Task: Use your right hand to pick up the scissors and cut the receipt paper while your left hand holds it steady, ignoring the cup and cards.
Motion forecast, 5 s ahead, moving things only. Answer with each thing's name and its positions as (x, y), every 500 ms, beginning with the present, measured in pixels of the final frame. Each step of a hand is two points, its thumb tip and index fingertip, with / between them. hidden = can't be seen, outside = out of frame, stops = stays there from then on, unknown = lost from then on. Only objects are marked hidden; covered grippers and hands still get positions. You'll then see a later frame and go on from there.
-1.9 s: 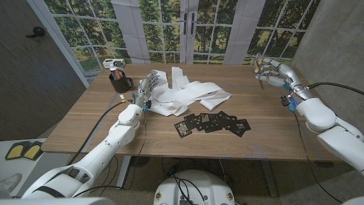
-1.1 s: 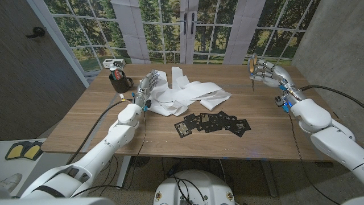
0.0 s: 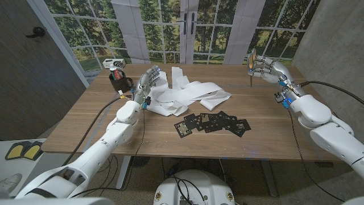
gray and orange scissors: (251, 65) (251, 64) (250, 63) (249, 62) (247, 61) (246, 60) (244, 59) (243, 59) stops
left robot hand: (155, 66)/(159, 69) (156, 64)/(160, 68) (155, 63)/(161, 68) (151, 62)/(158, 65) (149, 61)/(157, 65) (152, 60)/(159, 65) (157, 60)/(163, 64) (161, 60)/(167, 64) (164, 60)/(171, 65) (167, 60)/(175, 68) (169, 60)/(178, 69)
right robot hand: (250, 73)/(253, 67) (249, 73)/(253, 67) (249, 72)/(253, 66) (247, 71)/(251, 65) (245, 71)/(250, 64) (245, 70)/(249, 64) (244, 68)/(248, 63) stops

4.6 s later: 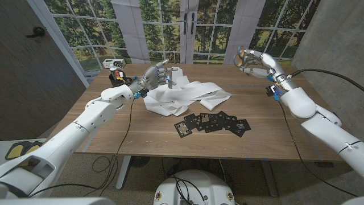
gray and orange scissors: (241, 59) (241, 59) (241, 59) (240, 59) (237, 59) (235, 60) (234, 60) (231, 61) (228, 63) (225, 63) (222, 64)
left robot hand: (168, 60)/(177, 69) (169, 60)/(179, 70) (170, 60)/(181, 70) (172, 60)/(183, 71) (174, 62)/(185, 72) (175, 62)/(187, 73) (176, 61)/(190, 73) (178, 61)/(192, 74) (180, 63)/(193, 74) (181, 64)/(194, 73) (183, 65)/(196, 73)
right robot hand: (241, 69)/(245, 63) (241, 69)/(245, 62) (241, 68)/(245, 62) (241, 68)/(245, 62) (238, 69)/(242, 63) (237, 69)/(240, 63) (236, 69)/(239, 63) (234, 70)/(237, 64) (232, 71)/(234, 65) (230, 71)/(232, 65) (228, 71)/(230, 66)

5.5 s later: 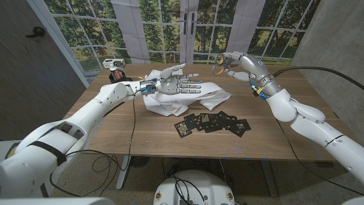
gray and orange scissors: (220, 64) (217, 65) (216, 65) (214, 66) (213, 67) (213, 68) (213, 69) (212, 70) (212, 71) stops
left robot hand: (185, 65)/(198, 75) (187, 65)/(201, 75) (190, 65)/(203, 74) (193, 66)/(206, 75) (195, 67)/(206, 75) (195, 67)/(206, 73) (196, 68)/(207, 73) (197, 69)/(207, 74) (197, 69)/(207, 75) (197, 70)/(206, 77) (196, 69)/(206, 79)
right robot hand: (226, 71)/(227, 66) (225, 71)/(225, 66) (224, 71)/(223, 66) (222, 71)/(221, 66) (221, 71)/(220, 67) (221, 72)/(220, 68) (220, 74)/(219, 69) (219, 74)/(218, 70) (219, 75)/(217, 71) stops

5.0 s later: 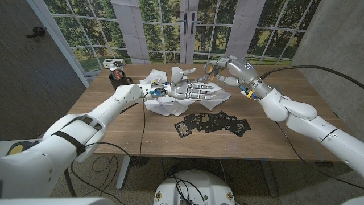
gray and orange scissors: (210, 72) (210, 73) (210, 74) (209, 75) (208, 76) (207, 77) (207, 78) stops
left robot hand: (196, 69)/(206, 79) (195, 67)/(207, 80) (194, 66)/(208, 80) (195, 68)/(208, 81) (197, 70)/(209, 82) (199, 71)/(211, 83) stops

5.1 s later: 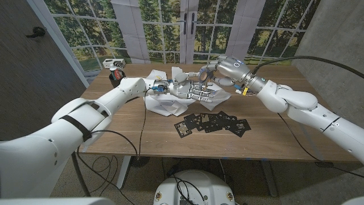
left robot hand: (201, 74)/(212, 84) (202, 74)/(213, 85) (203, 74)/(214, 85) (203, 74)/(214, 84) (202, 75)/(213, 85) (203, 77)/(214, 85) (203, 80)/(214, 86) stops

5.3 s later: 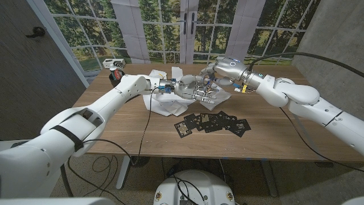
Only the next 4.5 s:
right robot hand: (214, 81)/(207, 75) (214, 81)/(205, 74) (214, 81)/(203, 73) (215, 81)/(201, 73) (216, 80)/(201, 73) (217, 80)/(202, 72) (218, 79)/(203, 70) (218, 78)/(206, 66) (219, 78)/(208, 64) (218, 77)/(210, 62)

